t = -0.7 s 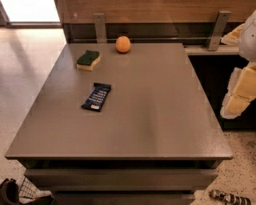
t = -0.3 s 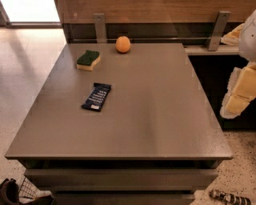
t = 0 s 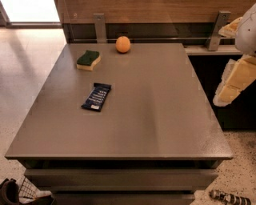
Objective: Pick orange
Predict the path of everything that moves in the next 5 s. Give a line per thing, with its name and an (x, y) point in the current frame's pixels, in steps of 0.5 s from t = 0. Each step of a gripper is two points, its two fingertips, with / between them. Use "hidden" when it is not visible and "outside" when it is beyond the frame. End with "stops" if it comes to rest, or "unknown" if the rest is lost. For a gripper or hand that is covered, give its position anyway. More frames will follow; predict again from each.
robot gripper with yellow fingers: (218, 103)/(220, 32) (196, 80)/(212, 21) (180, 65)/(203, 16) (167, 54)/(195, 15) (154, 43)/(187, 14) (152, 43)/(184, 15) (142, 45)/(171, 20) (131, 46)/(157, 26) (123, 46)/(147, 30) (116, 48)/(139, 34) (114, 50)/(135, 36)

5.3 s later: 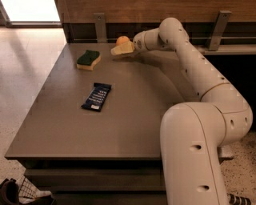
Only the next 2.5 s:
robot gripper with yellow fingers: (112, 52)/(133, 38) (113, 49)/(127, 39) (115, 47)/(122, 40) (115, 47)/(120, 41) stops

